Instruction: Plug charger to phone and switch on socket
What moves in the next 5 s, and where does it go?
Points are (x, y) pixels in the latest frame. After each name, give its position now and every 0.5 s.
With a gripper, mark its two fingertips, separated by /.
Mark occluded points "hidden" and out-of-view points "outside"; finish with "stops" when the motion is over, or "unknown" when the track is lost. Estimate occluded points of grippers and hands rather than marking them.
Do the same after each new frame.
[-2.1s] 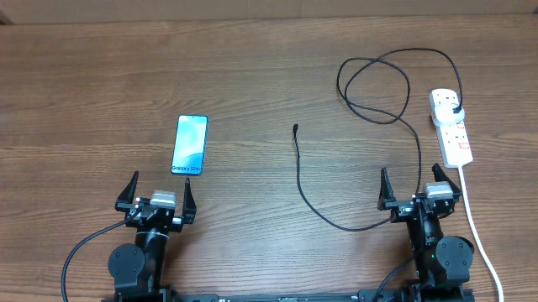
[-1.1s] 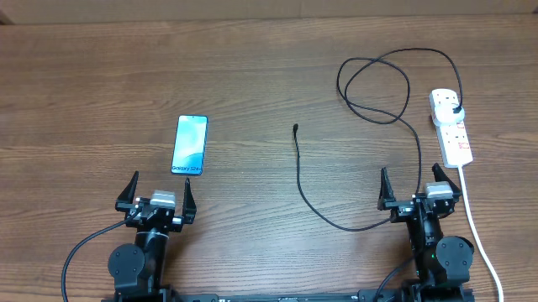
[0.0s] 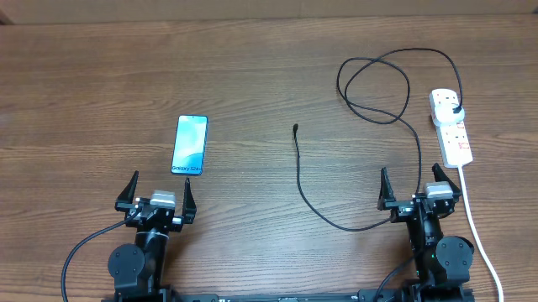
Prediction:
robot's left gripper: (139, 173)/(186, 179) (142, 167)/(190, 176) (141, 123)/(189, 138) (165, 107)/(203, 113) (181, 138)/(215, 133) (163, 143)/(200, 139) (172, 145)/(208, 143) (173, 143)/(208, 143) (174, 144)/(205, 144) (174, 150)/(203, 151) (172, 134)/(203, 133)

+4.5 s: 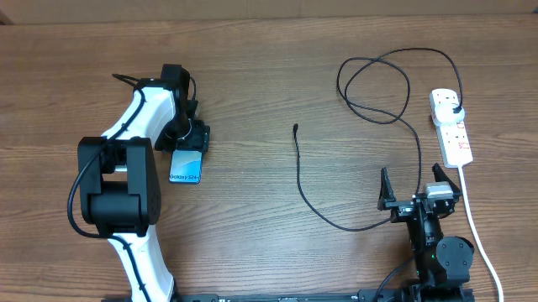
blue-screen Galaxy phone: (187, 154) (190, 149) (192, 144) (192, 144) (191, 144) (190, 144) (189, 145) (193, 138) (203, 132) (223, 130) (229, 130)
robot's left gripper: (174, 150)/(203, 151) (172, 134)/(203, 133) (187, 139)/(216, 132) (169, 140)/(205, 135) (173, 147)/(208, 142) (174, 148)/(205, 145) (175, 148)/(204, 145) (176, 139)/(204, 135) (189, 137)/(216, 128) (214, 135)/(237, 121) (230, 135)/(248, 116)

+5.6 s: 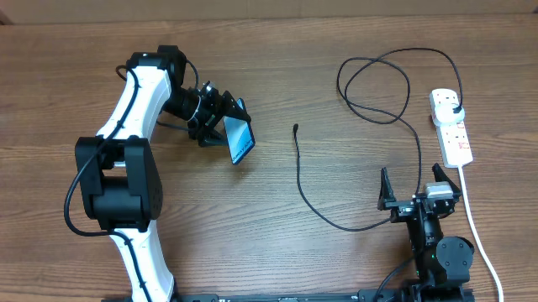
blue-screen Galaxy phone: (237, 131) (242, 132) (248, 127) (253, 123) (255, 119) (255, 119) (255, 119) (255, 119) (254, 120) (250, 122) (236, 122)
robot's left gripper: (231, 140)/(249, 119) (235, 141)/(251, 119) (245, 137)/(256, 109) (251, 131)/(258, 100) (252, 129)/(259, 97) (252, 129)/(259, 97) (252, 129)/(259, 97) (252, 129)/(259, 97) (253, 129)/(259, 97) (247, 133)/(256, 104) (232, 134)/(246, 108)
robot's right gripper: (386, 170)/(433, 165) (386, 170)/(433, 165) (386, 170)/(433, 165) (386, 170)/(433, 165) (386, 170)/(433, 165) (386, 170)/(433, 165) (386, 170)/(433, 165) (386, 170)/(433, 165) (383, 169)/(431, 161) (369, 172)/(409, 162) (340, 133)/(367, 116)

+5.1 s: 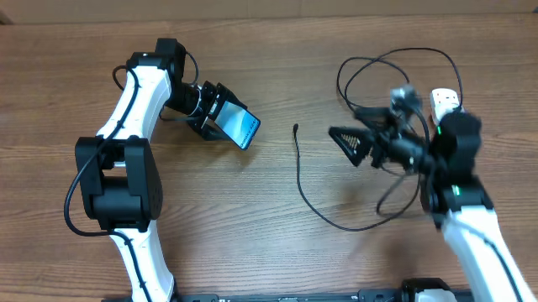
blue-screen Galaxy phone: (233, 122) (224, 121) (224, 121) (228, 122) (239, 127) (245, 129) (245, 129) (244, 128) (254, 119) (271, 106) (288, 92)
robot's left gripper: (230, 134)/(244, 108) (224, 135)/(236, 109) (224, 135)/(235, 108) (226, 136)/(238, 109) (242, 140)/(256, 115) (245, 141)/(259, 116) (245, 141)/(259, 116) (244, 140)/(259, 115) (243, 142)/(261, 110) (243, 139)/(264, 105) (248, 92)/(257, 58)
robot's right gripper: (330, 128)/(351, 110) (311, 104)/(322, 116) (280, 113)/(294, 125) (246, 120)/(262, 128) (248, 128)/(261, 134) (252, 130)/(259, 133) (254, 131)/(258, 133) (257, 131)/(257, 132) (259, 126)/(259, 127) (269, 122)/(269, 122) (291, 107)/(291, 107)

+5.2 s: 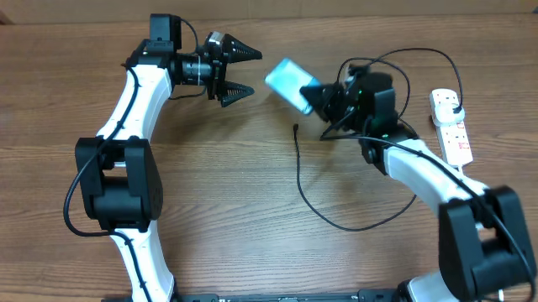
blue-screen Galaxy phone: (294, 86) (307, 50) (301, 50) (297, 51) (292, 51) (290, 52) (277, 49) (262, 50) (247, 52) (233, 54) (231, 55)
robot's left gripper: (253, 88)/(259, 54) (267, 70)/(272, 38) (285, 59)/(290, 29) (284, 49)/(287, 32) (285, 42)/(286, 38) (285, 40)/(285, 39) (273, 37)/(273, 36) (247, 34)/(247, 33) (228, 37)/(228, 36) stops
robot's right gripper: (305, 88)/(305, 88) (321, 57)/(321, 57) (306, 57)/(306, 57) (298, 60)/(298, 60) (295, 61)/(295, 61) (295, 60)/(295, 61) (295, 63)/(296, 77) (289, 74)/(300, 88) (286, 106)/(302, 113) (303, 114)/(320, 120) (306, 108)/(322, 113)

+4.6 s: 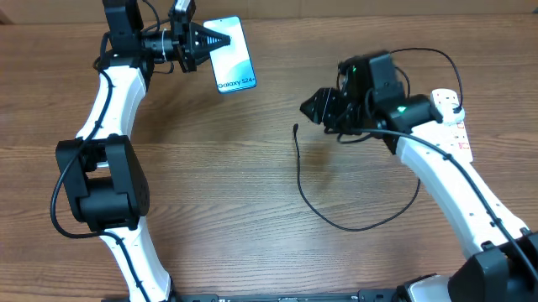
robot's right gripper: (305, 107)/(322, 113) (304, 109)/(320, 115) (301, 114)/(316, 119) (300, 114)/(313, 119) (299, 120)/(310, 125) (296, 131)/(305, 135) (296, 132)/(302, 135) (292, 131)/(296, 134) (294, 132)/(294, 132) (289, 110)/(289, 110) (280, 111)/(280, 111)

